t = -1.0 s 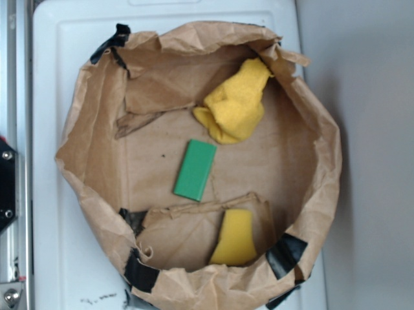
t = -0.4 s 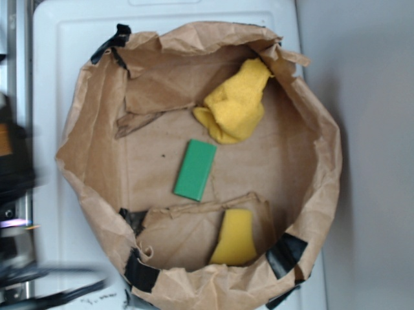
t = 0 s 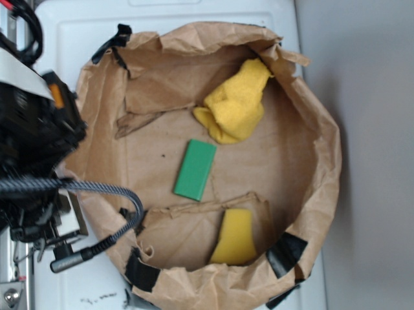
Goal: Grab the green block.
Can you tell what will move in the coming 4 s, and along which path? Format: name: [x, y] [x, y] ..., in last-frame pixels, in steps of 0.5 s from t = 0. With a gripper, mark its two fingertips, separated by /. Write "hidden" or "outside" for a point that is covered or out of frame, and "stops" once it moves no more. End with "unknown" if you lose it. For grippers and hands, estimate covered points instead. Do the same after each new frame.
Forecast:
green block: [195, 170] [195, 170] [195, 170] [195, 170] [195, 170] [191, 169] [187, 168] [183, 170] [179, 174]
robot gripper: [42, 152]/[68, 181] [95, 145]/[123, 174] [149, 139]/[178, 168] [178, 139]/[208, 168] [182, 139]/[212, 167] [180, 145]/[207, 169] [178, 151]/[202, 171] [174, 155]/[198, 174] [171, 158]/[194, 178]

